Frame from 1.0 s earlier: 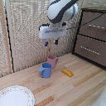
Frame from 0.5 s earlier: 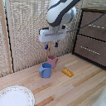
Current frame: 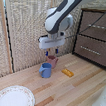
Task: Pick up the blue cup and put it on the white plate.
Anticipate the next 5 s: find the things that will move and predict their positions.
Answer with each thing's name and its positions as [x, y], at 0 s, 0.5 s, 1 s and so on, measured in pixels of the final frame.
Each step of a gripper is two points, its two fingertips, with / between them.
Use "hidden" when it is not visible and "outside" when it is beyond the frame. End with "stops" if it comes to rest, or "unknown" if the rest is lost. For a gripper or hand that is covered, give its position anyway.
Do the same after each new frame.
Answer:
blue cup: [46, 70] [46, 70] [46, 70] [46, 71] [46, 71] [45, 65] [38, 61] [27, 66] [17, 75] [13, 84] [9, 93]
gripper: [56, 53]/[48, 54] [56, 59]/[48, 61] [56, 65]/[48, 67] [56, 68]/[50, 69] [53, 69]/[52, 69] [51, 62]/[51, 62] [45, 59]/[44, 59] [35, 62]/[34, 63] [24, 71]/[23, 71] [23, 78]/[22, 79] [16, 89]/[15, 89]

